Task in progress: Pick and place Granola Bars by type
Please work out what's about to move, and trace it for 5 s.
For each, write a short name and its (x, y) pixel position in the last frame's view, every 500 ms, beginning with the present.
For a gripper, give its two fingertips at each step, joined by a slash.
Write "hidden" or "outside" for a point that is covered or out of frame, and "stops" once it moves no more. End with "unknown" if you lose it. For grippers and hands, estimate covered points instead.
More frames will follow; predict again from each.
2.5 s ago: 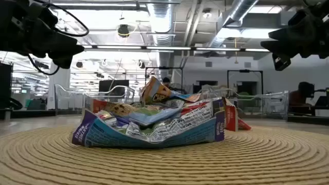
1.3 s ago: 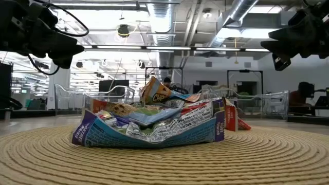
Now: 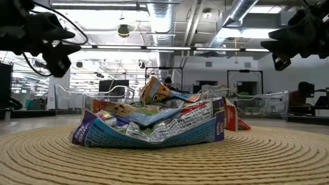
blue granola bar with red ends: (218, 120) (218, 120) (218, 120) (218, 120) (218, 120) (218, 120) (218, 120) (221, 118) (226, 114) (228, 115) (232, 117)
blue granola bar with red ends: (191, 116) (191, 116) (191, 116) (191, 116) (191, 116) (191, 116) (191, 116) (193, 116) (197, 116) stops
orange and blue Chewy granola bar: (168, 94) (168, 94) (168, 94) (168, 94) (168, 94) (168, 94) (168, 94) (170, 94) (174, 94) stops
blue granola bar with red ends: (146, 115) (146, 115) (146, 115) (146, 115) (146, 115) (146, 115) (146, 115) (148, 115) (151, 115) (154, 115) (154, 115)
blue granola bar with purple ends: (149, 128) (149, 128) (149, 128) (149, 128) (149, 128) (149, 128) (149, 128) (151, 128) (154, 128) (157, 127) (157, 127)
round woven placemat: (162, 152) (162, 152) (162, 152) (162, 152) (162, 152) (162, 152) (162, 152) (165, 151) (171, 150) (175, 149) (175, 149)
robot's left gripper: (79, 48)/(73, 37) (89, 52)/(89, 42) (94, 16)/(92, 5) (122, 11)/(123, 1) (119, 22)/(123, 14) (105, 39)/(109, 33) (103, 42)/(107, 36) stops
robot's right gripper: (268, 37)/(261, 45) (268, 37)/(261, 45) (262, 17)/(257, 27) outside outside/(215, 8) (218, 73)/(222, 79) (208, 103)/(211, 106) (204, 114)/(207, 115) (212, 118)/(213, 118) (213, 118)/(213, 118) (201, 109)/(205, 111)

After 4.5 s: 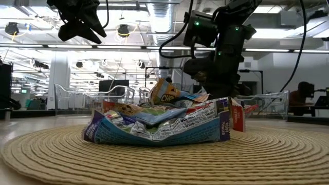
blue granola bar with red ends: (228, 115) (232, 117) (234, 120) (234, 120) (236, 120) (200, 89) (216, 56) (233, 77) (231, 111) stops
blue granola bar with red ends: (199, 116) (199, 116) (199, 116) (199, 116) (199, 116) (190, 117) stops
orange and blue Chewy granola bar: (176, 95) (176, 95) (176, 95) (176, 95) (176, 95) (168, 94) stops
blue granola bar with red ends: (154, 115) (154, 115) (154, 115) (154, 115) (154, 115) (143, 116) stops
blue granola bar with purple ends: (157, 127) (157, 127) (157, 127) (157, 127) (157, 127) (145, 128) stops
round woven placemat: (175, 149) (175, 149) (175, 149) (175, 149) (175, 149) (162, 152) stops
robot's right gripper: (213, 118)/(213, 118) (201, 109)/(205, 111) (218, 96)/(222, 98) (217, 109)/(223, 110) (223, 125)/(227, 125) (191, 92)/(192, 93) (210, 56)/(212, 56) (232, 62)/(234, 62) (227, 71)/(232, 70) (214, 41)/(216, 45) (236, 38)/(235, 45)

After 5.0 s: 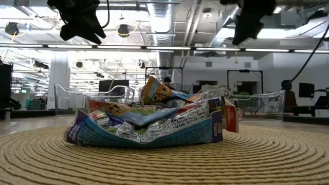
robot's left gripper: (101, 43)/(105, 38) (101, 43)/(104, 37) (101, 43)/(104, 37) (101, 43)/(104, 37) (98, 34)/(100, 25) (97, 23)/(97, 11) (99, 25)/(98, 13) (113, 24)/(115, 15) (118, 24)/(120, 17) stops
robot's right gripper: (236, 38)/(235, 45) (210, 77)/(209, 83) (195, 86)/(195, 92) (184, 98)/(185, 104) (181, 106)/(182, 111) (182, 108)/(182, 111) (182, 93)/(182, 93) (191, 55)/(191, 55) (201, 49)/(201, 49) (201, 48)/(201, 49) (206, 69)/(204, 72)

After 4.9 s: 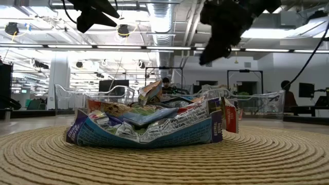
blue granola bar with red ends: hidden hidden hidden hidden hidden hidden hidden (172, 77) (210, 75) (226, 88) (226, 106)
robot's left gripper: (117, 25)/(119, 18) (116, 27)/(118, 19) (116, 27)/(118, 20) (115, 28)/(117, 21) (115, 28)/(117, 21) (115, 28)/(117, 21) (115, 28)/(117, 21) (115, 28)/(117, 21) (122, 19)/(124, 14) stops
robot's right gripper: (201, 61)/(201, 65) (222, 98)/(218, 99) (232, 105)/(227, 105) (226, 110)/(222, 110) (226, 109)/(221, 110) (230, 127)/(225, 126) (222, 119)/(221, 119) (188, 81)/(188, 81) (220, 72)/(221, 72) (230, 81)/(232, 81) (207, 74)/(210, 76)

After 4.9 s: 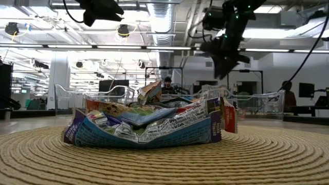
blue granola bar with red ends: (189, 117) (189, 117) (189, 117) (189, 117) (189, 117) (189, 117) (189, 117) (185, 109) (178, 97) (166, 71) (187, 59)
orange and blue Chewy granola bar: (160, 96) (160, 96) (160, 96) (160, 96) (160, 96) (160, 96) (160, 96) (159, 95) (158, 93) (157, 85) (143, 91)
robot's left gripper: (122, 19)/(124, 14) (115, 16)/(114, 7) (106, 17)/(103, 6) (93, 26)/(89, 15) (104, 37)/(99, 25) (107, 36)/(102, 23) (110, 34)/(105, 21) (111, 34)/(106, 22) (113, 34)/(108, 21) (119, 29)/(115, 17) (136, 16)/(133, 4)
robot's right gripper: (215, 78)/(219, 79) (202, 55)/(204, 60) (233, 29)/(234, 39) (224, 71)/(225, 80) (221, 91)/(221, 99) (218, 91)/(217, 100) (215, 88)/(216, 102) (218, 103)/(217, 117) (212, 113)/(212, 118) (192, 68)/(193, 72) (179, 38)/(180, 40)

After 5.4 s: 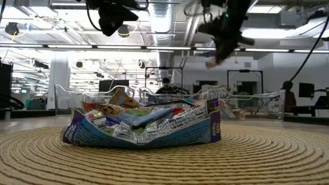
blue granola bar with red ends: (214, 62) (228, 80) (233, 91) (235, 101) (238, 110) stops
blue granola bar with red ends: (141, 117) (141, 117) (141, 117) (141, 117) (141, 117) (143, 117) (148, 118) (162, 117) (171, 116) (169, 116) (167, 117)
robot's left gripper: (138, 18)/(136, 6) (139, 20)/(138, 9) (139, 20)/(138, 9) (123, 9)/outside (114, 36)/(107, 15) (107, 88)/(101, 77) (101, 120)/(91, 113) (118, 113)/(112, 106) (140, 92)/(135, 78) (142, 104)/(136, 94) (141, 119)/(137, 115)
robot's right gripper: (217, 63)/(218, 64) (233, 71)/(235, 71) (225, 71)/(232, 71) (227, 50)/(226, 55) (288, 37)/(276, 47) (292, 33)/(279, 44) (284, 29)/(272, 40) (280, 29)/(268, 40) (279, 28)/(268, 40) (279, 28)/(267, 39) (274, 24)/(263, 36)

